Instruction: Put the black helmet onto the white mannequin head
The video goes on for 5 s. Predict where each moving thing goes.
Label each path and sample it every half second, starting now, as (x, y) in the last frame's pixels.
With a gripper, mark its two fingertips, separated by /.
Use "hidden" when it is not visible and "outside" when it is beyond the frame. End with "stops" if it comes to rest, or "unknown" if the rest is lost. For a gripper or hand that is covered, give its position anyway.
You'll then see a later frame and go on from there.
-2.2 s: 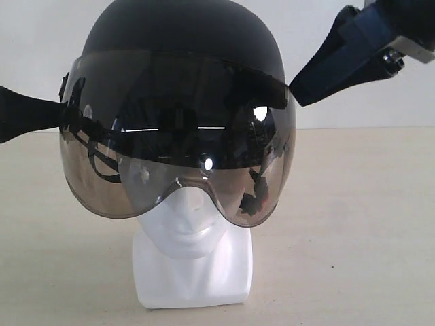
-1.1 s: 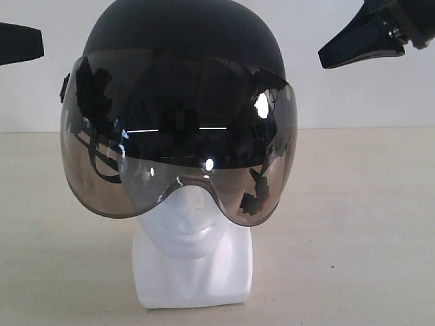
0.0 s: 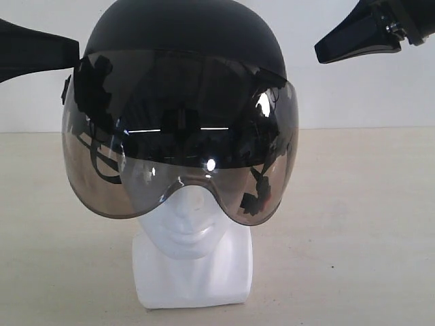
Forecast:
black helmet with tinted visor: (181, 109) (187, 108) (181, 109) (181, 109) (181, 109) (182, 109) (183, 109) (183, 110) (183, 111) (183, 117) (184, 120)
left gripper: (78, 52)/(78, 56) (74, 45)/(74, 48) (61, 1)/(61, 3) outside outside outside outside outside outside outside outside
right gripper: (317, 53)/(318, 56) (317, 46)/(318, 49) (286, 23)/(288, 27) (216, 6)/(218, 10) (194, 10)/(196, 14) (189, 23)/(192, 28) (184, 22)/(187, 27) (179, 21)/(182, 26) (170, 35)/(174, 40) (127, 15)/(132, 20) (118, 10)/(123, 15)

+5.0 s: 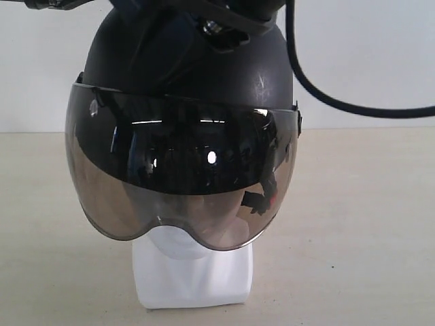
black helmet with tinted visor: (184, 120) (182, 120) (179, 120) (179, 122) (179, 125) (178, 126) (176, 126) (176, 126) (176, 126) (180, 125) (185, 123)
left gripper: outside outside outside outside outside outside outside (122, 0)/(123, 3) (113, 7)/(113, 12) (101, 29)/(101, 34) (93, 48)/(94, 52)
right gripper: (119, 10)/(123, 15) outside outside outside (122, 33)/(127, 38) (132, 36)/(137, 41) (188, 43)/(193, 47) (198, 20)/(203, 23) (256, 6)/(260, 10) (272, 2)/(276, 6) (275, 2)/(279, 5)

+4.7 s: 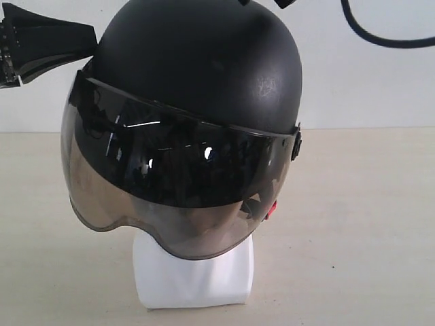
black helmet with tinted visor: (183, 124) (187, 122) (191, 120) (195, 118) (189, 119) (184, 119) (184, 119) (186, 119) (186, 120) (187, 121) (188, 126)
left gripper: (95, 38)/(96, 43) (92, 54)/(92, 59) (88, 70)/(89, 74) (84, 86)/(85, 90) (85, 53)/(85, 57) (86, 20)/(86, 24) outside outside outside outside outside
right gripper: (276, 1)/(280, 5) (274, 2)/(278, 5) (271, 2)/(275, 6) (269, 3)/(273, 6) outside outside outside outside outside (47, 37)/(52, 41) (40, 80)/(45, 85)

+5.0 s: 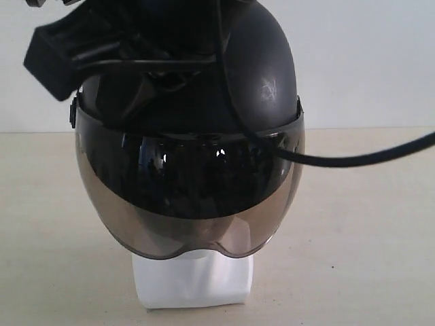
right gripper: (40, 80)/(45, 85) (50, 90)/(54, 94) (56, 98)/(61, 103) (74, 81)/(79, 86) (88, 68)/(92, 73) outside outside outside outside outside outside

